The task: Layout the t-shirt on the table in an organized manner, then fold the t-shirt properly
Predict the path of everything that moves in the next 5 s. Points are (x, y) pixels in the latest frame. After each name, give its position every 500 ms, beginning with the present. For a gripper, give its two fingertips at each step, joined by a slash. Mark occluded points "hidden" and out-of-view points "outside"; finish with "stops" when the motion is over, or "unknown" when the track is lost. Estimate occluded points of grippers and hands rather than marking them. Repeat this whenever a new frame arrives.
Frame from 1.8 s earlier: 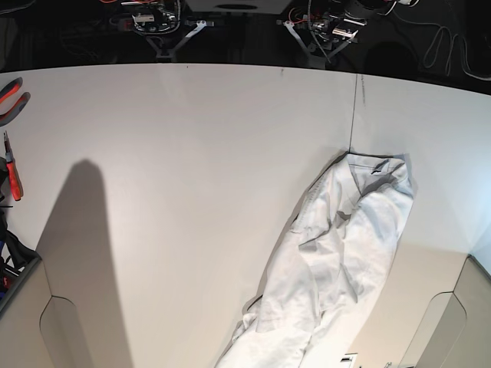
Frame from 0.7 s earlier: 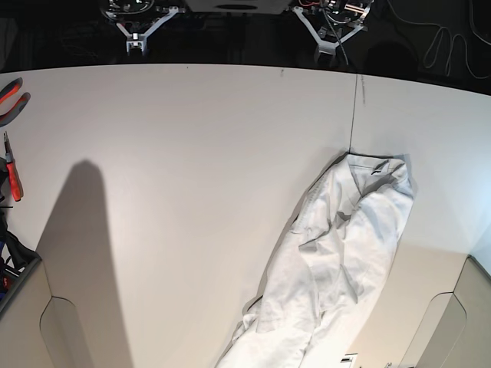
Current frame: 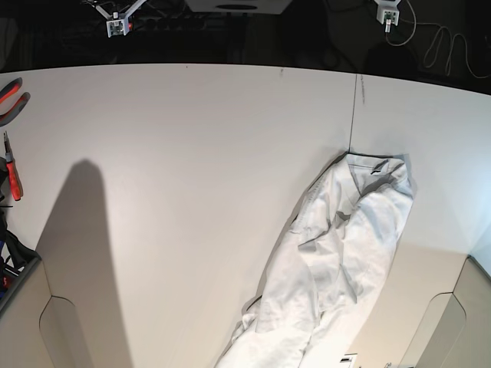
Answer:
white t-shirt: (326, 272) (326, 272) (326, 272) (326, 272) (326, 272) (325, 272) (318, 266) (301, 252) (295, 247) stops
robot's left gripper: outside (369, 12)/(368, 12) (396, 103)/(395, 103) (427, 196)/(413, 191) (411, 202)/(398, 200) (398, 204)/(393, 203) (376, 189)/(376, 189) (322, 141)/(322, 141) (358, 186)/(345, 182) stops
robot's right gripper: (132, 14)/(132, 14) (138, 46)/(137, 46) (149, 122)/(148, 122) (256, 209)/(246, 211) (291, 203)/(274, 213) (284, 209)/(284, 209) (248, 212)/(248, 212) (224, 250)/(224, 250) (272, 250)/(247, 259) (278, 247)/(256, 249) (273, 223)/(265, 224)

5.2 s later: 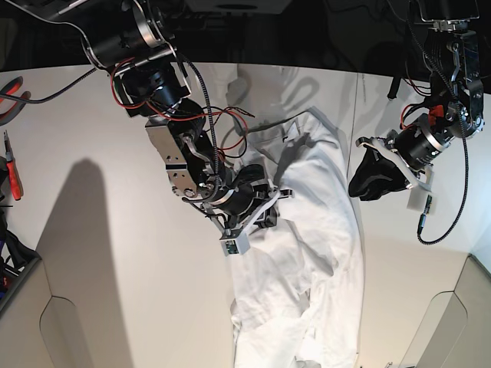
white t-shirt: (295, 247) (299, 247) (307, 246) (313, 245) (318, 240) stops
robot's left gripper: (359, 189)/(347, 184) (372, 196)/(359, 191) (448, 209)/(436, 209) (448, 210)/(436, 210) (448, 210)/(436, 210) (471, 211)/(460, 213) outside/(480, 221) outside/(481, 224) stops
robot's right gripper: (274, 224)/(273, 224) (356, 190)/(355, 191) (385, 149)/(375, 167) (378, 114)/(370, 137) (351, 120)/(351, 120) (409, 264)/(409, 264) (380, 215)/(371, 237) (348, 134)/(346, 158) (351, 134)/(351, 134) (406, 228)/(406, 228) (384, 105)/(383, 135)

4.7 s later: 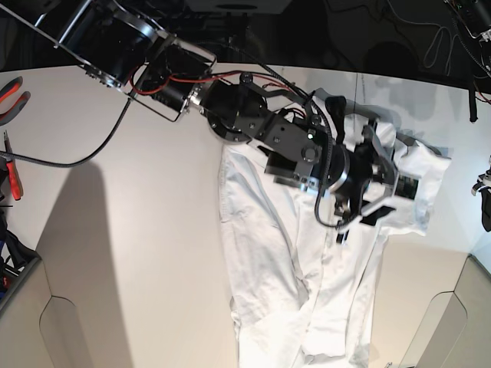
white t-shirt: (318, 236) (318, 236) (319, 236) (340, 237) (284, 276) (239, 257) (239, 257) (239, 257) (241, 236) (242, 218) (242, 218)
robot's left gripper: outside/(479, 225) outside/(479, 225) outside/(480, 227) outside outside outside/(487, 258) (450, 270)/(433, 272) (431, 244)/(417, 249) (430, 244)/(416, 249) (433, 238)/(417, 243) (420, 212)/(404, 221)
robot's right gripper: (397, 185)/(390, 209) (355, 103)/(356, 130) (343, 157)/(343, 158) (475, 218)/(474, 220) outside (157, 365)/(131, 366) (262, 286)/(261, 287) (258, 237)/(250, 241) (260, 176)/(260, 176) (202, 202)/(202, 202) (203, 184)/(202, 184)

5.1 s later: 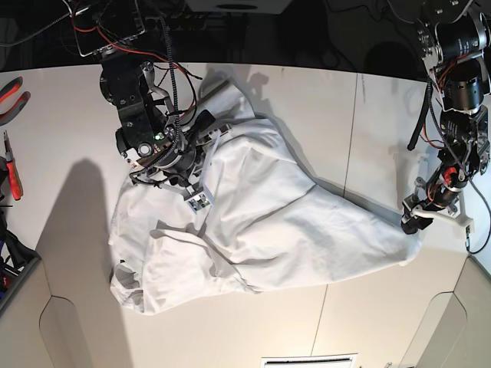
white t-shirt: (242, 218) (241, 220) (230, 219) (213, 215) (206, 213) (205, 212) (205, 212) (205, 212) (208, 217) (211, 222) (226, 215)
robot's left gripper: (417, 217)/(401, 227) (376, 239)/(369, 245) (364, 265)/(364, 266) (207, 268)/(206, 267) (226, 304)/(209, 290) (296, 287)/(280, 283) (265, 281)/(265, 281) (293, 283)/(275, 277) (276, 270)/(261, 267) (297, 312)/(296, 311) (398, 296)/(397, 296)
robot's right gripper: (198, 174)/(198, 174) (192, 157)/(192, 157) stops

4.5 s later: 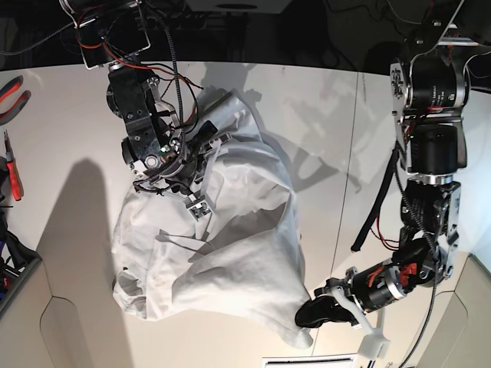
white t-shirt: (212, 223) (227, 214) (243, 206) (258, 198) (257, 199) (256, 199) (256, 199) (261, 200) (268, 200) stops
robot's left gripper: (301, 311)/(300, 311) (407, 297)/(406, 297) (463, 225)/(445, 223) (467, 269)/(452, 272) (348, 243)/(332, 240) (313, 259)/(296, 253) (310, 260)/(288, 249) (341, 262)/(339, 261) (410, 278)/(409, 277) (433, 276)/(419, 271) (379, 244)/(378, 244)
robot's right gripper: (194, 158)/(194, 158) (193, 159)/(193, 159) (192, 161)/(192, 161) (193, 209)/(193, 209) (207, 180)/(207, 180) (208, 174)/(208, 174) (209, 173)/(209, 173) (209, 173)/(209, 173) (202, 176)/(202, 176) (207, 258)/(207, 258) (239, 263)/(239, 263)

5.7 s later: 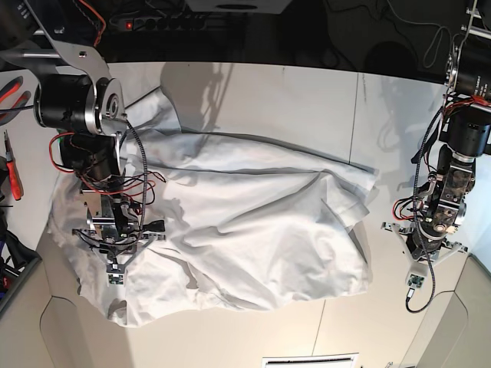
white t-shirt: (207, 219) (227, 224) (227, 224) (227, 224) (231, 222) (242, 211) (249, 203) (249, 203) (253, 204) (258, 205) (265, 204)
robot's left gripper: (409, 251)/(408, 251) (409, 255)/(408, 255) (419, 233)/(410, 234) (390, 181)/(380, 182) (391, 181)/(390, 181) (421, 129)/(421, 129) (457, 144)/(450, 146) (456, 244)/(445, 248) (408, 249)/(394, 254) (402, 232)/(387, 235) (424, 275)/(423, 276)
robot's right gripper: (126, 246)/(126, 246) (206, 289)/(205, 289) (253, 236)/(253, 237) (231, 231)/(231, 231) (206, 243)/(206, 243) (187, 247)/(187, 247) (178, 247)/(178, 247) (203, 290)/(203, 290) (215, 247)/(215, 247) (217, 237)/(217, 237) (217, 237)/(217, 237)

